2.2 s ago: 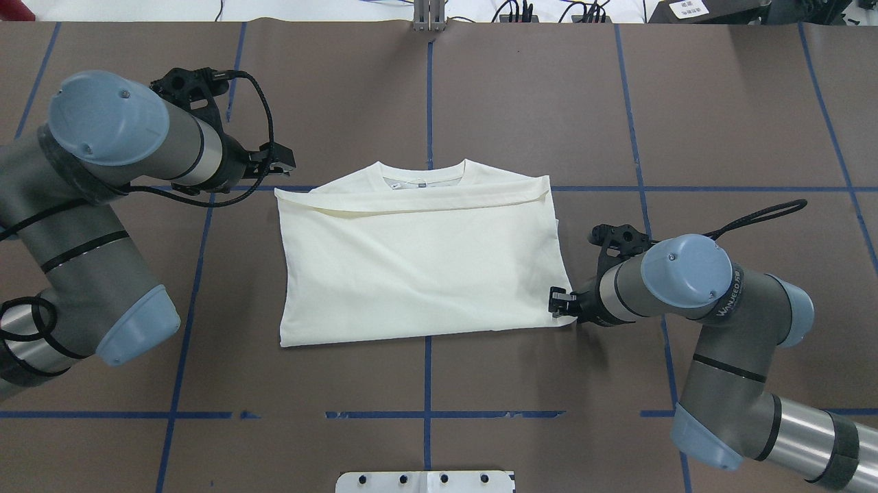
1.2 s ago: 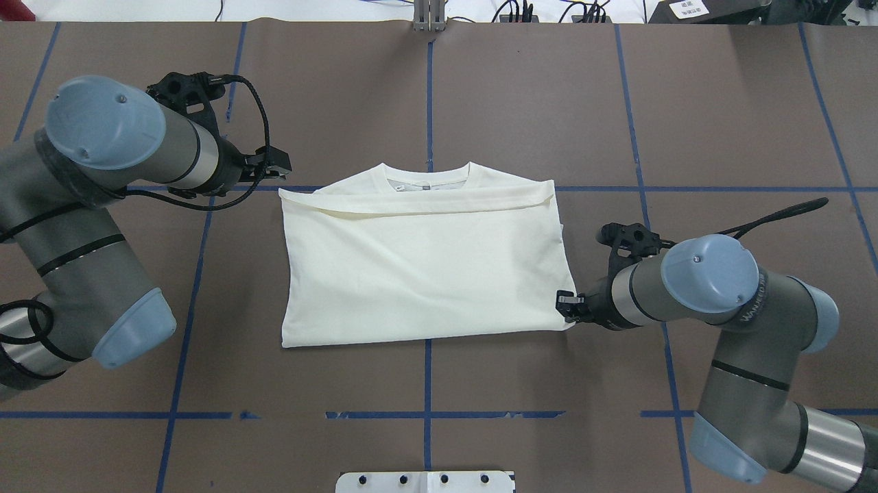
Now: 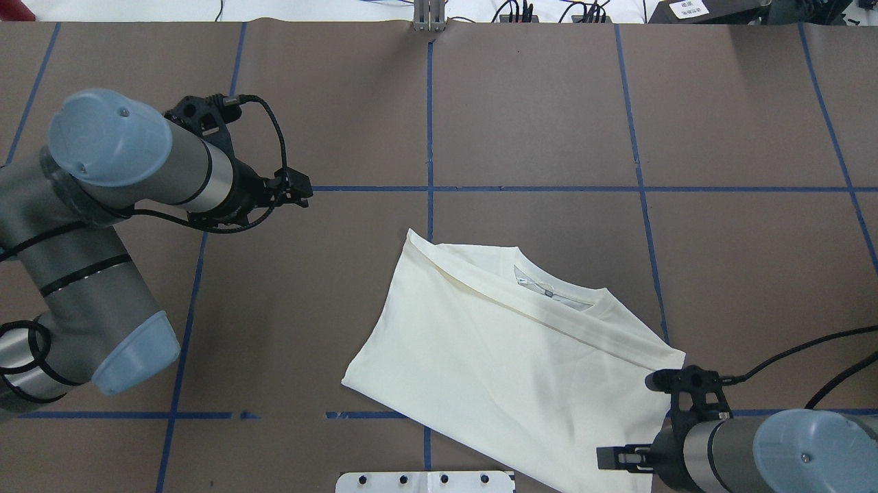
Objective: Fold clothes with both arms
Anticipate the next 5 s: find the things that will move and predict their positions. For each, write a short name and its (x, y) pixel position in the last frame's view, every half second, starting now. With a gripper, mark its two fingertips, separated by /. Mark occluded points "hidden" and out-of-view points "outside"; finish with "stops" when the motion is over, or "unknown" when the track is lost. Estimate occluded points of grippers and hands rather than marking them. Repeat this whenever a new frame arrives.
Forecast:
cream white T-shirt: (516, 362) (516, 362) (516, 362) (516, 362) (516, 361) (517, 359) (518, 357) (496, 328) (466, 291) (441, 260) (431, 246)
robot's left gripper: (250, 221)/(304, 205) (316, 351)/(365, 321) (333, 391)/(376, 361) (336, 388)/(373, 361) (338, 386)/(369, 364) (345, 381)/(361, 369) (355, 363)/(357, 362) (349, 272)/(350, 272) (341, 183)/(342, 182) (352, 134)/(353, 133) (350, 110)/(351, 110)
robot's right gripper: (609, 478)/(645, 477) (578, 370)/(632, 378) (573, 336)/(626, 348) stops

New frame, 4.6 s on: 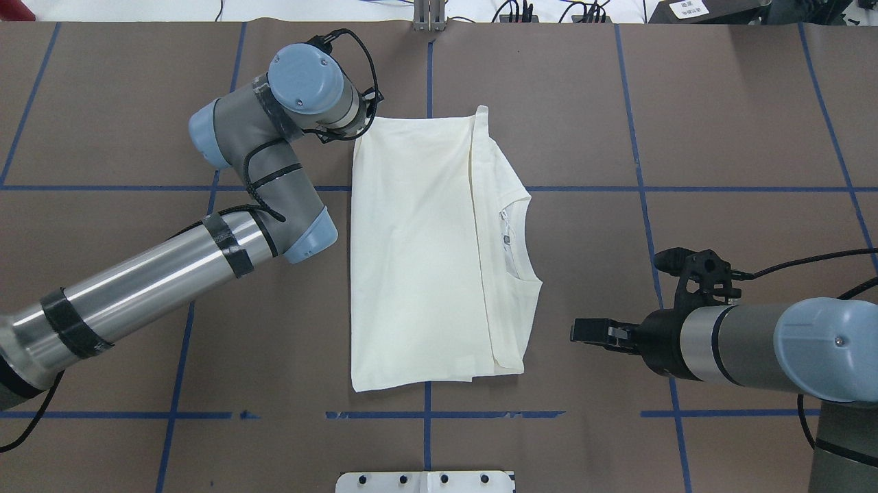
cream white T-shirt: (435, 252) (430, 244) (426, 235) stops
robot's left gripper: (357, 125)/(358, 125) (348, 110)/(349, 109) (336, 107)/(366, 90) (277, 131)/(326, 112) (234, 167)/(288, 149) (222, 176)/(276, 158) stops
robot's right gripper: (573, 333)/(626, 345) (570, 332)/(622, 344) (562, 327)/(614, 339) (529, 310)/(581, 317) (482, 293)/(536, 292) (462, 303)/(514, 297) (469, 317)/(521, 311) (473, 324)/(524, 318) (475, 325)/(527, 319) stops

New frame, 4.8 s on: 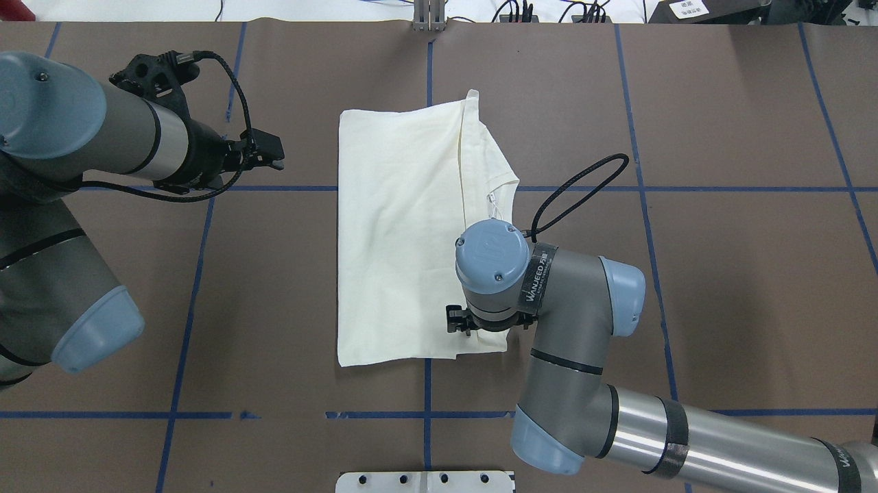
robot's right gripper: (470, 330)/(522, 324) (473, 332)/(525, 326) (479, 334)/(530, 328) (486, 332)/(538, 327) (499, 323)/(551, 318) (523, 317)/(576, 313) (496, 306)/(550, 300) (477, 309)/(530, 301) (485, 324)/(537, 316) (485, 329)/(537, 322) (496, 330)/(547, 323)

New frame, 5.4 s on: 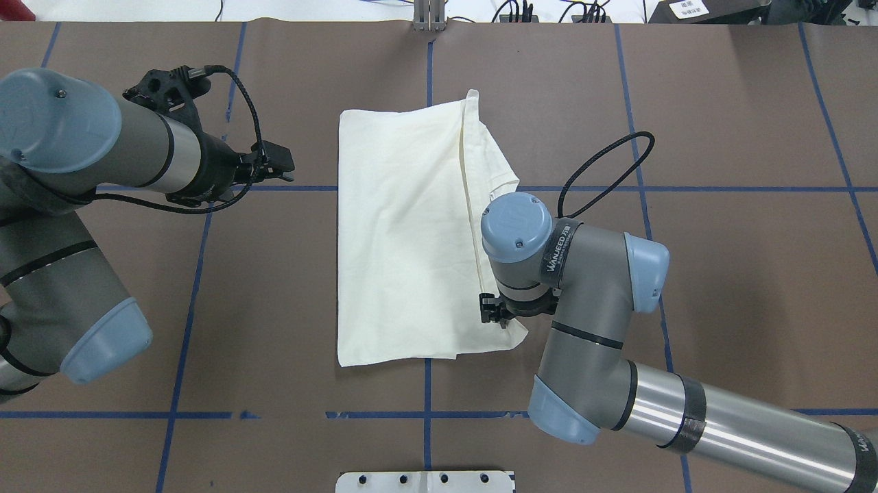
robot's left gripper: (236, 195)/(290, 176) (239, 197)/(293, 178) (255, 225)/(308, 204) (306, 317)/(353, 285) (319, 374)/(364, 338) (318, 379)/(361, 346) (326, 375)/(365, 345) (326, 368)/(361, 341) (329, 366)/(360, 342) (336, 362)/(357, 346) (340, 360)/(354, 349)
robot's right gripper: (513, 321)/(565, 315) (525, 314)/(578, 309) (504, 288)/(558, 283) (475, 271)/(531, 266) (469, 269)/(528, 265) (469, 268)/(528, 264) (470, 268)/(529, 264) (471, 266)/(530, 263) (474, 266)/(533, 262) stops

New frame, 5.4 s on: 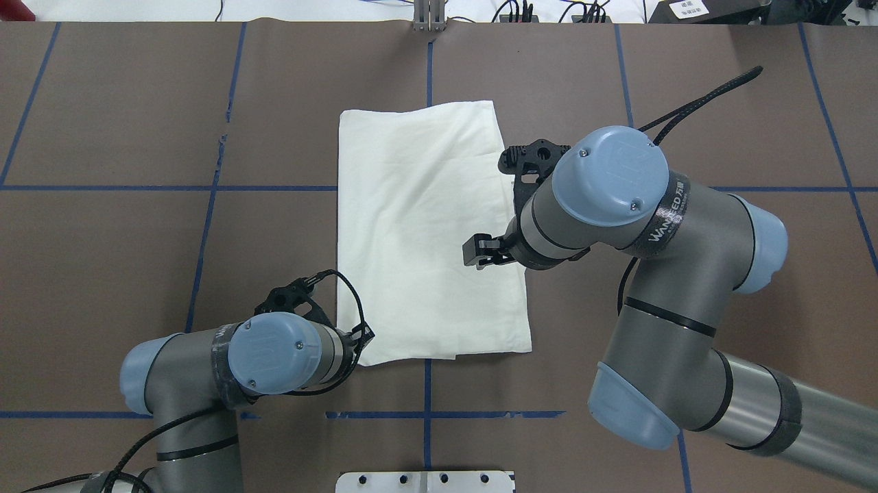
cream white T-shirt: (428, 233) (428, 235) (428, 236) (428, 236) (428, 236) (428, 236) (428, 236) (429, 237) (429, 239) (427, 247) (425, 267)
robot's left gripper: (347, 354)/(349, 353) (350, 354)/(351, 353) (350, 355)/(352, 354) (350, 355)/(352, 354) (351, 355)/(352, 354) (351, 355)/(352, 354) (350, 355)/(352, 354) (350, 355)/(352, 354) (350, 355)/(351, 354) (347, 361)/(348, 360) (334, 412)/(336, 412)
robot's right gripper: (480, 263)/(539, 260) (479, 273)/(537, 278) (481, 303)/(536, 325) (475, 326)/(524, 349) (475, 332)/(523, 355) (478, 334)/(525, 357) (482, 337)/(523, 357) (487, 342)/(510, 353) (494, 343)/(495, 344) (488, 342)/(490, 342) (497, 388)/(498, 388)

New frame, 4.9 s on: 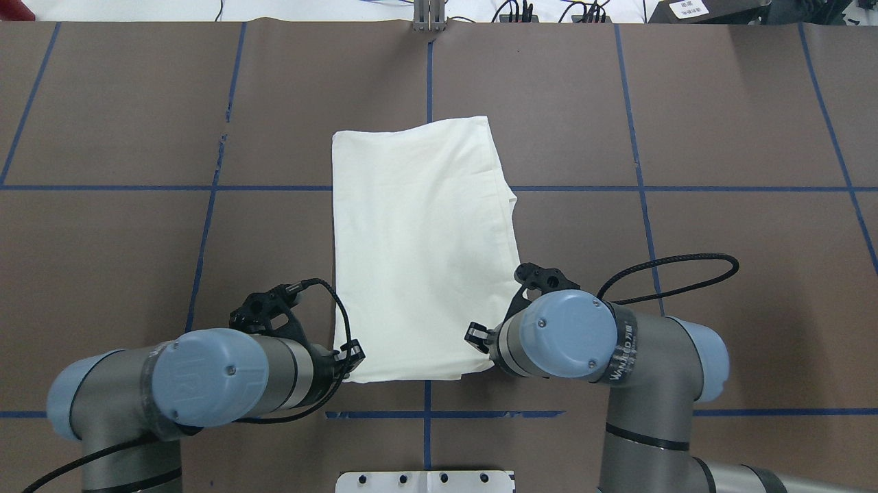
cream white T-shirt: (425, 253) (424, 302) (424, 284) (424, 258) (423, 236) (423, 230) stops
robot's left gripper: (335, 401)/(336, 400) (337, 427)/(339, 426) (347, 342)/(349, 341) (338, 238)/(340, 237) (340, 186)/(341, 185) (336, 176)/(337, 175) (329, 177)/(340, 172) (306, 172)/(351, 153) (318, 193)/(357, 170) (342, 221)/(376, 199) (362, 234)/(396, 214)
robot's right gripper: (498, 375)/(499, 375) (489, 407)/(490, 407) (480, 326)/(481, 326) (468, 236)/(469, 237) (461, 193)/(462, 193) (464, 176)/(465, 176) (463, 171)/(465, 172) (454, 137)/(485, 158) (486, 103)/(529, 130) (515, 86)/(562, 112) (519, 82)/(567, 108)

